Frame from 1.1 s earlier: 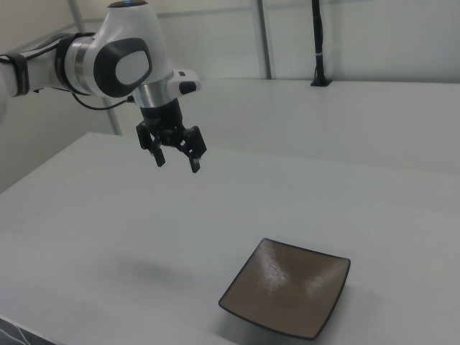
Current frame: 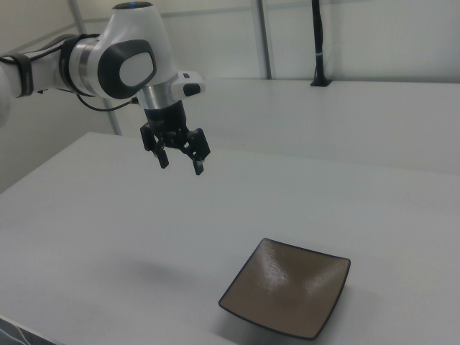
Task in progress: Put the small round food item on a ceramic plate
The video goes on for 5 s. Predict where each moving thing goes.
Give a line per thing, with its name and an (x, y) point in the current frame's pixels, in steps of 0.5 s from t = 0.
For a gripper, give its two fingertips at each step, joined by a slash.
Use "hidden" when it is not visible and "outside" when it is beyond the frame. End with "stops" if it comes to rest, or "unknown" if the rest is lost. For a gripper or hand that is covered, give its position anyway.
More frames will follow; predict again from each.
gripper: (200, 173)/(168, 167) (215, 177)/(183, 171) (239, 203)/(202, 199) (239, 259)/(201, 254) (264, 308)/(222, 297) outside outside outside outside outside (271, 298)/(260, 294)

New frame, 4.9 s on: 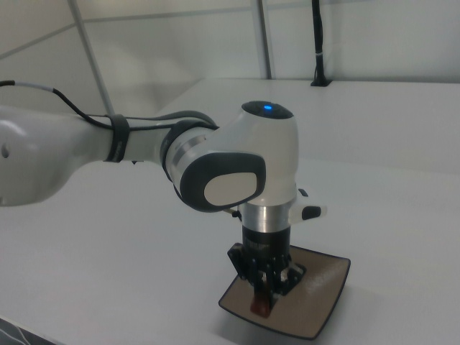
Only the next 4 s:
small dark red round food item: (264, 303) (267, 286) (272, 280) (280, 286) stops
gripper: (272, 305)/(261, 301) (276, 281)/(266, 276) (281, 284)/(267, 277) (294, 283)/(259, 265) (283, 244)/(247, 226) (237, 193)/(205, 178) (195, 169)/(165, 162) (190, 160)/(160, 154) (197, 159)/(167, 153)

